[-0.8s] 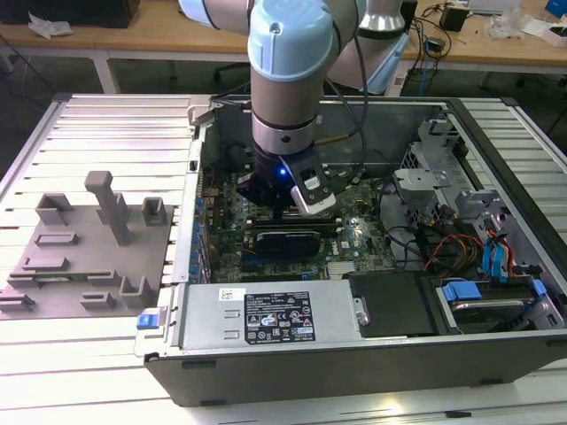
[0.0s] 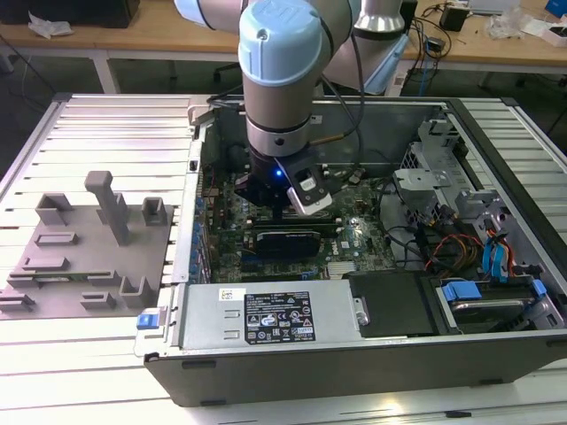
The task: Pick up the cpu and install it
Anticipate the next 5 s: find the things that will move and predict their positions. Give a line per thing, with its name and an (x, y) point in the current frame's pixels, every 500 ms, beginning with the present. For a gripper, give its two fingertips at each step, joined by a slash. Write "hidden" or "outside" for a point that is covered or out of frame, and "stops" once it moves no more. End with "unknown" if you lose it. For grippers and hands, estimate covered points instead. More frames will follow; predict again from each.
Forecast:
gripper: (277, 216)/(277, 216) (276, 216)/(275, 216) (275, 215)/(275, 215) (276, 214)/(275, 214) (276, 213)/(275, 213) (273, 213)/(273, 213) (273, 213)/(272, 213) (273, 210)/(272, 210) (274, 203)/(273, 203) (284, 202)/(284, 202) (297, 202)/(297, 202)

